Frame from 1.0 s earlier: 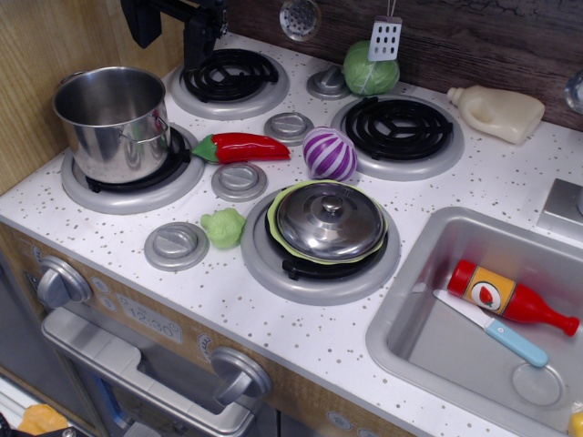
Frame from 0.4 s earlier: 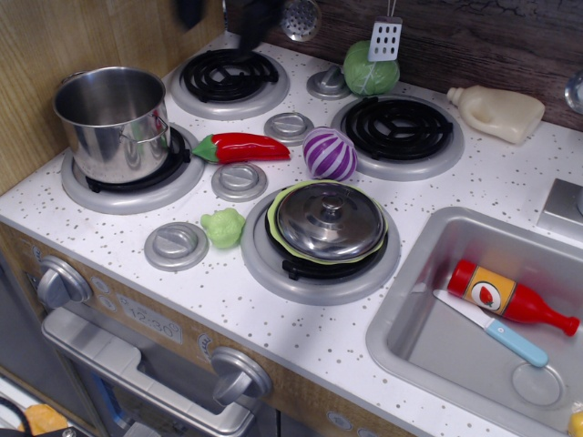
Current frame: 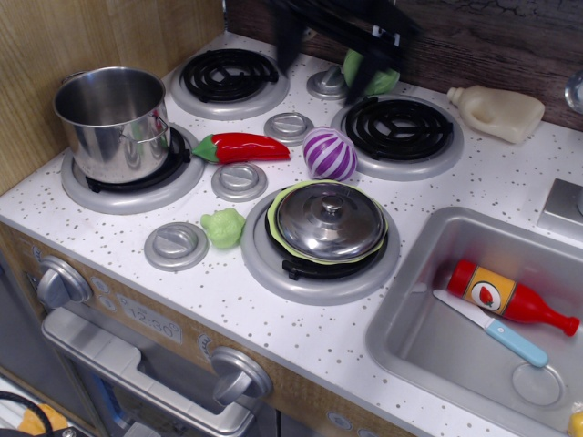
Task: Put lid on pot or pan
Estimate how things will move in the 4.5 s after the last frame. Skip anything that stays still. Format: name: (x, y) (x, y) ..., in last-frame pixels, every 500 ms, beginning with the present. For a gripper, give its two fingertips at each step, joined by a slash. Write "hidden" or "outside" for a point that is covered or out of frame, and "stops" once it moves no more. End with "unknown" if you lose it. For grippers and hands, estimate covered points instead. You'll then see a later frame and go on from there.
silver metal lid: (330, 221) (330, 221) (330, 221) (329, 221) (327, 220) (318, 210) (243, 84) (130, 60) (101, 84) (112, 93)
black robot gripper: (282, 73)/(349, 104) (321, 140)/(384, 168) (316, 185)/(372, 211) (309, 196)/(352, 216) (313, 211)/(337, 219) (305, 198)/(328, 207) (233, 70)/(258, 79) (114, 44)/(137, 53) (86, 71)/(105, 79) (94, 82)/(112, 91)

